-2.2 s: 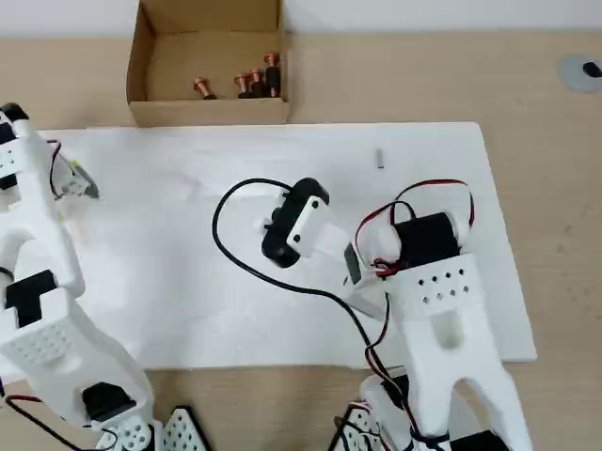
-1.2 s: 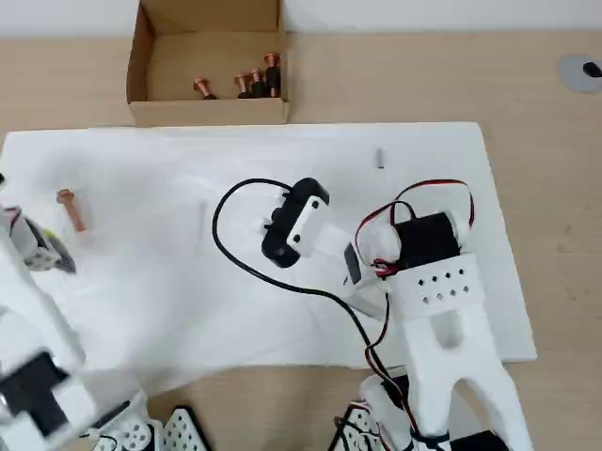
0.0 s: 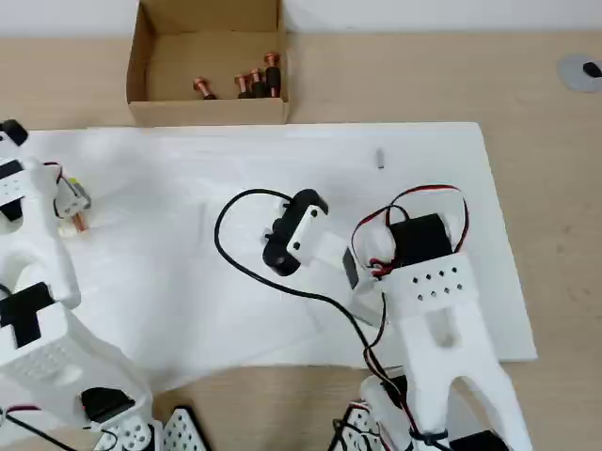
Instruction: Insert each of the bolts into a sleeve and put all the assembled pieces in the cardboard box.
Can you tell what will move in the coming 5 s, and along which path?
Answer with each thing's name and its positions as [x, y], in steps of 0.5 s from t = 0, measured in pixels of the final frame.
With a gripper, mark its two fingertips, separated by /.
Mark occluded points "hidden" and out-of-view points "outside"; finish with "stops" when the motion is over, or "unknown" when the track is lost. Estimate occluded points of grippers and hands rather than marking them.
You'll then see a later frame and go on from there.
copper bolt: [72, 210] [72, 210] [73, 211] [79, 210] [73, 206] [56, 199] [43, 185] [59, 145] [121, 122] [143, 123] [176, 149]
left gripper: [64, 225]/[90, 206] [64, 216]/[90, 193] [65, 216]/[92, 193] [69, 212]/[86, 198] [60, 204]/[71, 196] [41, 196]/[51, 187] [23, 180]/[33, 171] [31, 137]/[45, 127] [95, 114]/[116, 103] [114, 113]/[138, 101] [144, 133]/[169, 122]
right gripper: [303, 254]/[314, 242] [303, 254]/[314, 242] [303, 254]/[314, 242] [303, 254]/[314, 242] [291, 252]/[302, 241] [272, 250]/[283, 237] [248, 246]/[259, 233] [216, 227]/[229, 213] [224, 187]/[240, 172] [226, 181]/[243, 163] [220, 192]/[240, 173]

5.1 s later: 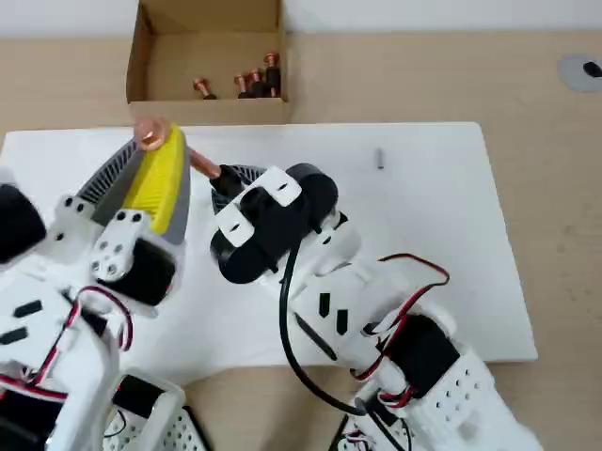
copper bolt: [182, 154] [193, 159] [204, 164] [230, 186] hidden hidden hidden hidden [232, 85] stops
black sleeve: [231, 185] [232, 186] [230, 187] [240, 192] hidden hidden hidden hidden hidden [229, 88] [229, 88]
left gripper: [150, 137]/[175, 126] [161, 140]/[184, 131] [176, 146]/[198, 139] [208, 171]/[227, 169] [142, 170]/[170, 167] [77, 178]/[99, 174] [59, 204]/[66, 203] [64, 232]/[71, 232] [65, 244]/[71, 244] [64, 258]/[71, 258] [80, 267]/[87, 267]
right gripper: [219, 195]/[239, 175] [219, 195]/[239, 176] [217, 196]/[237, 177] [227, 198]/[245, 179] [222, 171]/[240, 155] [215, 124]/[229, 112] [213, 83]/[225, 75] [216, 89]/[234, 76] [216, 89]/[246, 67] [216, 81]/[242, 66] [270, 137]/[290, 127]

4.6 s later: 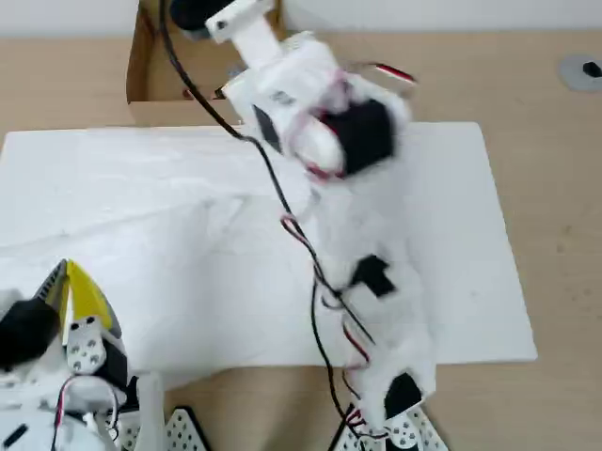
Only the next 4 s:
left gripper: [64, 260]/[71, 260] [84, 269]/[92, 269] [105, 278]/[113, 277] [120, 289]/[128, 288] [126, 295]/[134, 294] [130, 298]/[137, 297] stops
right gripper: [216, 79]/[241, 66] [283, 151]/[302, 143] [350, 223]/[363, 219] [378, 264]/[390, 262] [378, 276]/[389, 274] stops

